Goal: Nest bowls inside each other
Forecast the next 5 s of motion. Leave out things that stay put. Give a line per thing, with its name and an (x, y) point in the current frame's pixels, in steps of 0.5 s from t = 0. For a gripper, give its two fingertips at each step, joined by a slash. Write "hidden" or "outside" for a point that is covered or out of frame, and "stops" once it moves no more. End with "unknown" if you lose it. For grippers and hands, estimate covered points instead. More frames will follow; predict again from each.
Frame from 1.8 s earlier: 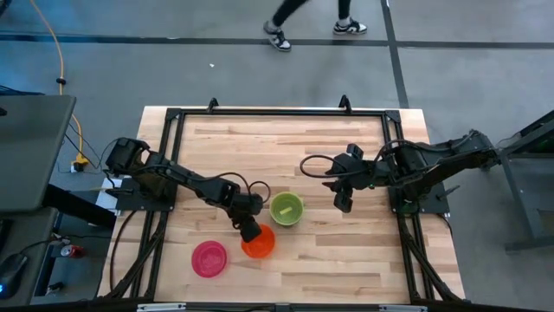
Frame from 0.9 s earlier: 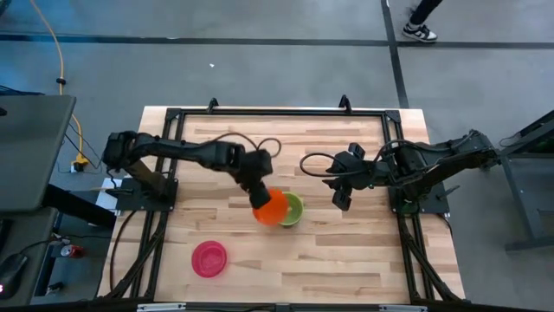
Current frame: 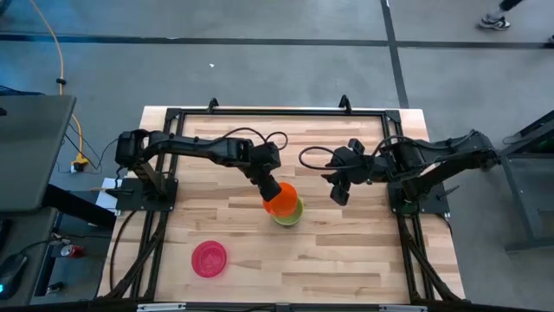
robot's left gripper: (274, 188)/(274, 188) (281, 192)/(281, 192) (276, 189)/(276, 189) (275, 188)/(275, 189) (269, 183)/(272, 192) (247, 184)/(247, 194) (226, 205)/(224, 216) (217, 230)/(214, 241) (214, 233)/(212, 244) (215, 241)/(213, 252) (216, 244)/(214, 250)

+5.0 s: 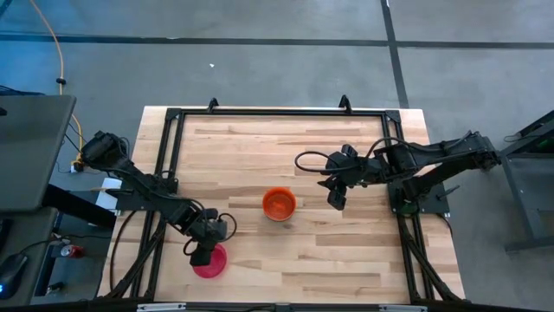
pink bowl: (209, 259) (210, 256) (233, 243) (256, 204) (273, 198) (278, 201) stops
robot's left gripper: (216, 244)/(214, 250) (216, 239)/(216, 240) (233, 228)/(233, 228) (253, 192)/(253, 192) (269, 181)/(269, 181) (276, 187)/(276, 187) (274, 187)/(275, 187) (281, 183)/(284, 192) (299, 164)/(298, 177) (270, 131)/(271, 146) (237, 107)/(243, 119)
robot's right gripper: (318, 183)/(321, 175) (318, 183)/(321, 175) (318, 183)/(321, 175) (318, 183)/(321, 175) (318, 183)/(321, 175) (321, 183)/(324, 175) (321, 183)/(324, 175) (321, 183)/(324, 175) (338, 166)/(341, 157) (355, 166)/(356, 158) (362, 145)/(366, 138)

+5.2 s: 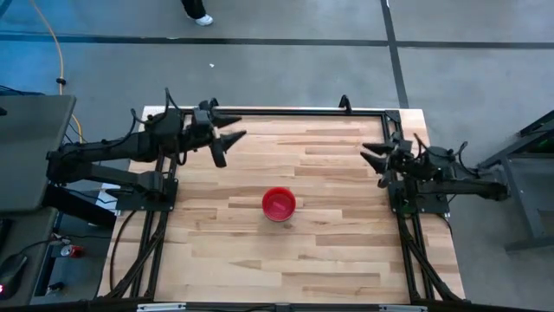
robot's left gripper: (241, 117)/(246, 130) (214, 121)/(216, 135) (195, 134)/(196, 147) (196, 149)/(195, 162) (200, 156)/(198, 170) (209, 162)/(207, 175) (217, 177)/(214, 190) (220, 172)/(219, 184) (222, 171)/(222, 182) (222, 186)/(217, 198) (206, 194)/(198, 208)
robot's right gripper: (360, 152)/(362, 145) (373, 152)/(374, 144) (362, 160)/(363, 152) (355, 172)/(354, 163) (356, 172)/(355, 164) (356, 172)/(355, 164) (347, 178)/(347, 170) stops

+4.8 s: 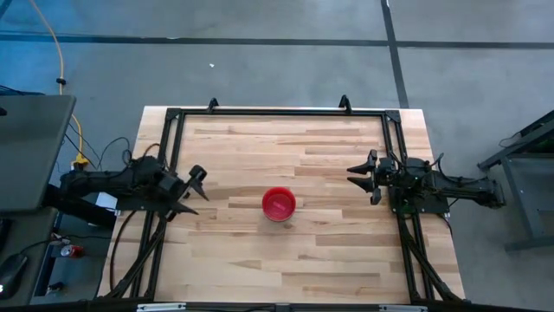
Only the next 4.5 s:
robot's left gripper: (209, 201)/(200, 214) (213, 171)/(210, 185) (218, 177)/(215, 190) stops

